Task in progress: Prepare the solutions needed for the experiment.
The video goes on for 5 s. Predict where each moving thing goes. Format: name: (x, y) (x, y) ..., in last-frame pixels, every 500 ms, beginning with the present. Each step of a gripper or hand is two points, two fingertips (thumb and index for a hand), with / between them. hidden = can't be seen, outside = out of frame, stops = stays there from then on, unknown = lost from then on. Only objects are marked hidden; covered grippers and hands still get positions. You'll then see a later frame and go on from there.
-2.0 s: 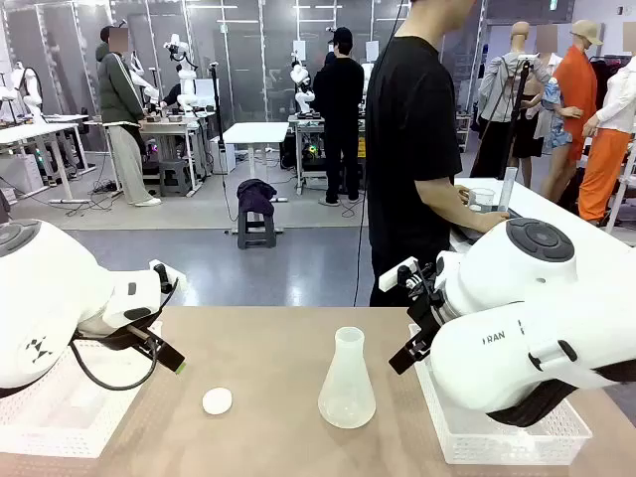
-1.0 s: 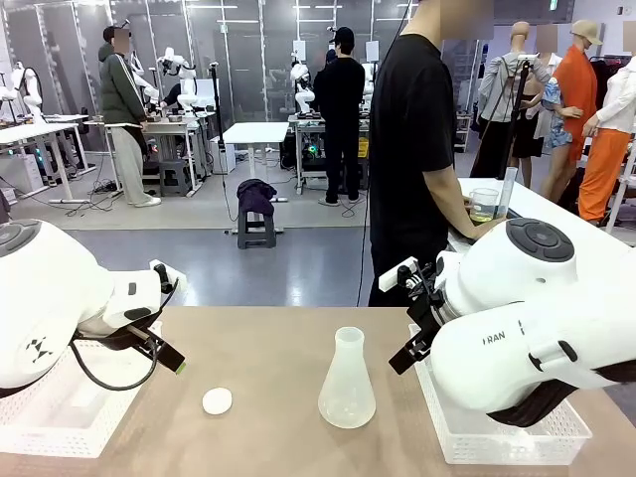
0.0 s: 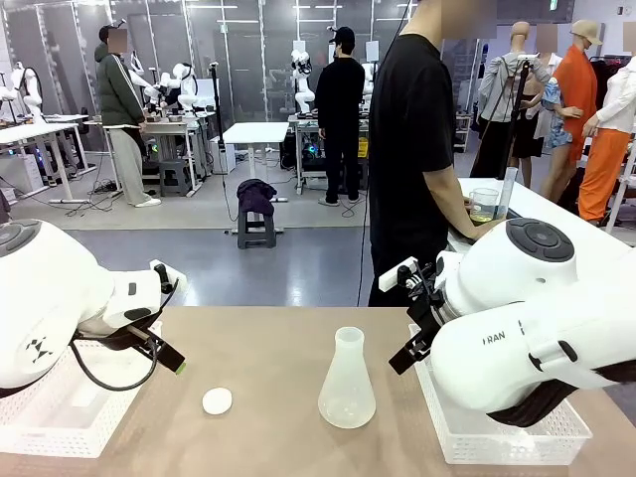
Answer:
plastic graduated cylinder: (506, 197) (506, 197) (506, 197) (501, 196) (479, 191) (418, 198) (328, 205) (282, 212) (273, 230) (275, 247) (261, 256)
clear plastic beaker: (482, 205) (482, 205) hidden (482, 205) (482, 204) (470, 202) (399, 214) (350, 223) (341, 244) (352, 262) (342, 270)
hand on the left: (500, 220)/(507, 224) outside outside outside (471, 204)/(477, 211) (420, 210)/(423, 222) (335, 210)/(335, 232) (291, 217)/(286, 239) (283, 239)/(273, 261) (288, 256)/(277, 279) (274, 264)/(264, 289)
hand on the right: (467, 200)/(471, 207) (466, 200)/(471, 207) outside (467, 196)/(473, 203) (467, 188)/(472, 195) (463, 185)/(470, 190) (400, 190)/(411, 198) (355, 197)/(369, 208) (348, 214)/(362, 227) (360, 229)/(375, 243) (348, 236)/(365, 250)
robot's left gripper: (182, 369)/(149, 347) (198, 342)/(164, 323) (177, 293)/(142, 312) (150, 219)/(142, 272) (144, 217)/(145, 275) (138, 218)/(138, 275) stops
robot's right gripper: (431, 343)/(398, 369) (423, 305)/(385, 324) (410, 277)/(378, 252) (405, 290)/(386, 242) (410, 294)/(390, 245) (413, 296)/(394, 246) (480, 308)/(445, 290) (492, 277)/(476, 294) (479, 289)/(488, 310) (480, 289)/(489, 309) (466, 297)/(478, 322)

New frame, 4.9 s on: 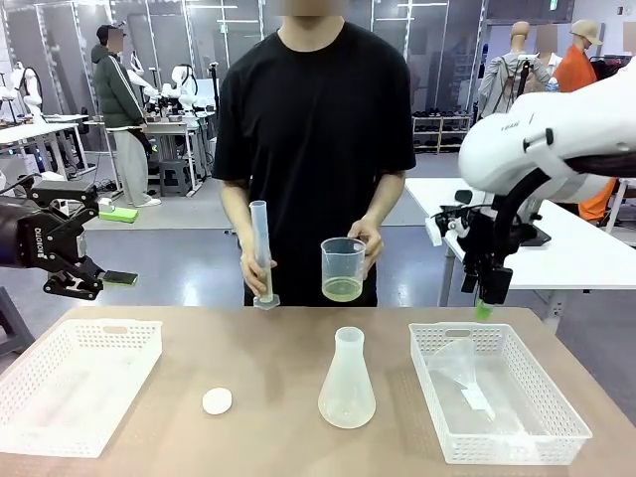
clear plastic funnel: (459, 370) (459, 370) (459, 370) (459, 370) (459, 370) (459, 368) (457, 360) (459, 347) (462, 305) (471, 259) (473, 250)
plastic graduated cylinder: (262, 255) (257, 260) (252, 264) (247, 268) (247, 272) (254, 274) (261, 275) (261, 274) (261, 272) (265, 272) (271, 270)
clear plastic beaker: (343, 269) (337, 273) (332, 275) (334, 273) (334, 273) (336, 278) (335, 283) (333, 282) (333, 280) (338, 277) (346, 273)
hand on the left: (275, 263)/(265, 288) (271, 268)/(260, 293) (266, 272)/(256, 297) (260, 275)/(251, 300) (260, 279)/(252, 303) (267, 281)/(259, 305) (274, 282)/(266, 307) (274, 281)/(266, 305) (274, 279)/(266, 304) (278, 278)/(270, 303) (284, 276)/(277, 300)
hand on the right: (349, 236)/(366, 249) (343, 238)/(360, 253) (339, 240)/(356, 255) (337, 238)/(356, 250) (336, 238)/(355, 250) (338, 243)/(357, 255) (336, 246)/(357, 259) (338, 246)/(356, 259) (339, 244)/(357, 257) (343, 242)/(361, 255) (351, 238)/(369, 250)
robot's right gripper: (469, 294)/(481, 318) (461, 318)/(475, 345) (453, 333)/(472, 358) (452, 342)/(473, 360) (456, 351)/(474, 361) (458, 359)/(465, 363) (464, 360)/(465, 361) (466, 351)/(467, 351) (465, 300)/(466, 300) (480, 256)/(480, 257) (480, 252)/(480, 254)

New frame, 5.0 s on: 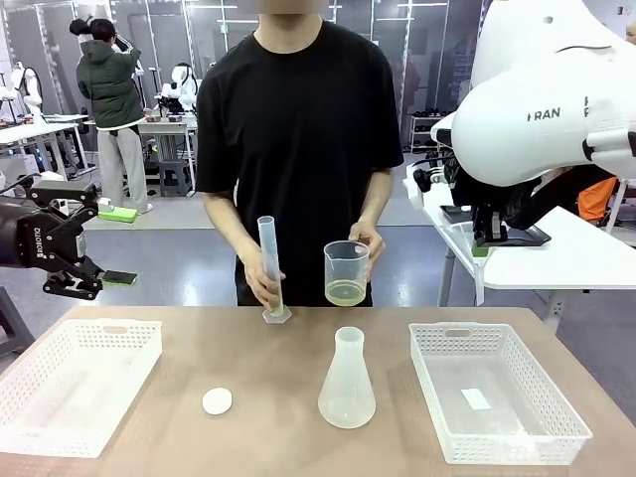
clear plastic funnel: (473, 250) (474, 252) (399, 241) (365, 244) (340, 250) (341, 254) (342, 262) (341, 275) (342, 287) (341, 301) (343, 311)
robot's right gripper: (480, 252)/(480, 254) (479, 254)/(479, 255) (412, 241)/(412, 243) (358, 242)/(358, 244) (353, 254)/(354, 256) (353, 255)/(354, 257) (356, 267)/(357, 269) (353, 284)/(354, 286) (354, 297)/(355, 299) (353, 315)/(354, 317) (354, 326)/(354, 328)

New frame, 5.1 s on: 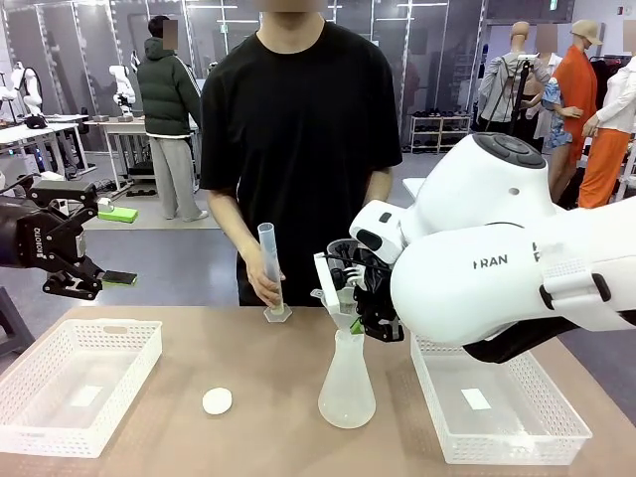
clear plastic beaker: (348, 271) (349, 271) (351, 271) (352, 271) (352, 272) (353, 273) (353, 273) (357, 272) (364, 267) (373, 261) (382, 264)
hand on the left: (284, 277)/(279, 297) (285, 278)/(279, 299) (287, 278)/(281, 298) (287, 277)/(282, 298) (288, 278)/(283, 299) (287, 279)/(282, 300) (286, 280)/(280, 302) (282, 280)/(276, 301) (278, 275)/(272, 297) (274, 267)/(270, 291) (274, 263)/(268, 288)
hand on the right: outside outside outside outside outside outside outside (367, 236)/(384, 248) (371, 232)/(387, 243) (379, 223)/(394, 233) (385, 223)/(395, 232)
robot's right gripper: (355, 328)/(355, 330) (354, 334)/(355, 336) (352, 325)/(358, 347) (352, 326)/(358, 347) (352, 326)/(358, 347) (352, 326)/(357, 346) (357, 303)/(364, 324) (383, 286)/(392, 309) (473, 286)/(483, 312) (490, 285)/(499, 313) (482, 305)/(482, 329)

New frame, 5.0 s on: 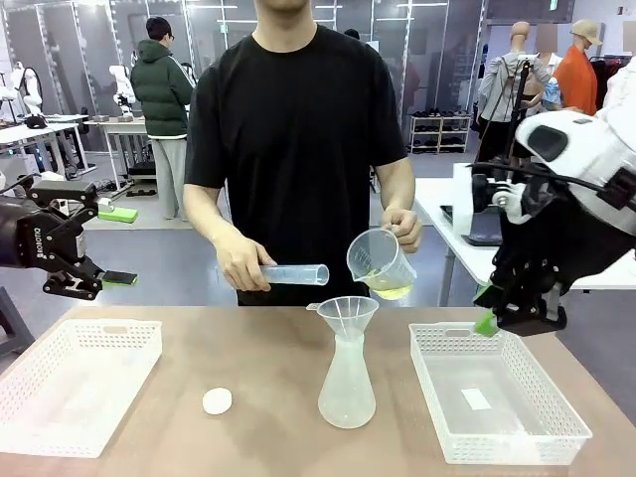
plastic graduated cylinder: (272, 274) (271, 275) (270, 275) (271, 272) (272, 266) (275, 261) (278, 256) (278, 256) (277, 260) (268, 263) (262, 263)
clear plastic beaker: (382, 264) (385, 268) (384, 271) (383, 270) (384, 268) (384, 265) (382, 264) (379, 265) (375, 266) (363, 276) (356, 280)
hand on the left: (274, 263)/(268, 288) (275, 264)/(265, 288) (275, 264)/(263, 286) (277, 260)/(264, 282) (278, 255)/(265, 277) (283, 250)/(267, 270) (287, 246)/(267, 264) (284, 246)/(270, 266) (277, 251)/(276, 276) (275, 263)/(272, 286) (274, 268)/(267, 288)
hand on the right: (385, 223)/(395, 232) (377, 234)/(389, 236) (369, 240)/(386, 240) (365, 239)/(383, 237) (362, 240)/(380, 236) (354, 242)/(369, 236) (346, 245)/(358, 239) (353, 242)/(363, 240) (380, 228)/(389, 237) (372, 241)/(382, 251) (362, 247)/(374, 256)
robot's right gripper: (482, 305)/(482, 329) (440, 264)/(429, 266) (404, 245)/(396, 226) (416, 284)/(408, 265) (413, 277)/(405, 258) (431, 282)/(426, 260) (436, 289)/(434, 261) (442, 304)/(439, 255) stops

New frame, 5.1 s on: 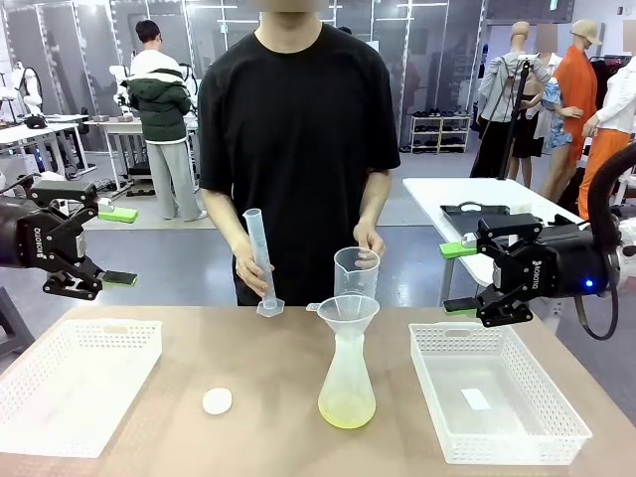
plastic graduated cylinder: (261, 262) (249, 262) (245, 263) (270, 261) (336, 256) (425, 277) (438, 305) (446, 322) stops
clear plastic beaker: (356, 279) (359, 271) (353, 265) (379, 269) (442, 282) (490, 315) (492, 339) (493, 353) stops
hand on the left: (273, 267)/(266, 288) (261, 265)/(256, 287) (257, 266)/(253, 288) (279, 265)/(277, 284) (340, 260)/(343, 279) (429, 271)/(431, 292) (442, 305)/(441, 326) (403, 311)/(398, 328) (287, 275)/(278, 282) (252, 292)/(245, 301) (232, 302)/(225, 312)
hand on the right: (362, 246)/(374, 255) (362, 240)/(375, 246) (355, 234)/(368, 241) (375, 237)/(388, 242) (430, 248)/(447, 252) (482, 279)/(501, 284) (488, 300)/(504, 305) (459, 303)/(472, 308) (378, 276)/(384, 286) (372, 288)/(377, 297) (369, 295)/(374, 304)
robot's right gripper: (444, 307)/(441, 252) (445, 306)/(439, 254) (447, 285)/(421, 249) (427, 268)/(393, 253) (408, 267)/(374, 262) (409, 267)/(375, 262) (399, 276)/(367, 273) (391, 287)/(362, 285) (387, 300)/(359, 297) (381, 311)/(353, 308) (372, 318)/(354, 316)

